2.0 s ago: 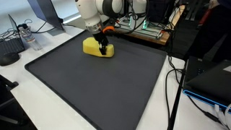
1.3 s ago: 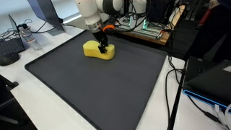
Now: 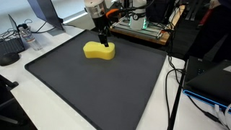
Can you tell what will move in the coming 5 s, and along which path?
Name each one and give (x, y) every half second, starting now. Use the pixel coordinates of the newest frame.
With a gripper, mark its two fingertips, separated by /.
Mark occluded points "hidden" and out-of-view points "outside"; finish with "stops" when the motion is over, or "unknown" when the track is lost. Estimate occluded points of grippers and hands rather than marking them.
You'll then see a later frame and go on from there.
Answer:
gripper: (109, 37)/(107, 46) (110, 36)/(105, 47) (110, 39)/(103, 50) (109, 44)/(101, 54) (104, 44)/(94, 54) (99, 44)/(88, 52) (97, 43)/(85, 50) (106, 45)/(96, 54) (115, 40)/(109, 51) (117, 29)/(117, 40) (113, 25)/(115, 33)

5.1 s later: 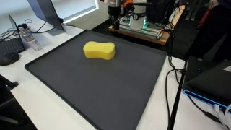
gripper: (112, 25)/(115, 33) (103, 26)/(107, 30) (108, 29)/(112, 28) (111, 26)/(111, 25) (103, 28)/(98, 29) (97, 29)/(92, 32) (91, 27)/(86, 30) (84, 26)/(79, 31) (80, 26)/(76, 33) (86, 25)/(84, 34) (96, 28)/(93, 38)

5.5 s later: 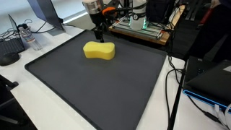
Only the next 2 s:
gripper: (105, 32)/(102, 42) (110, 32)/(106, 40) (115, 29)/(111, 38) (113, 25)/(113, 33) (109, 21)/(112, 28)

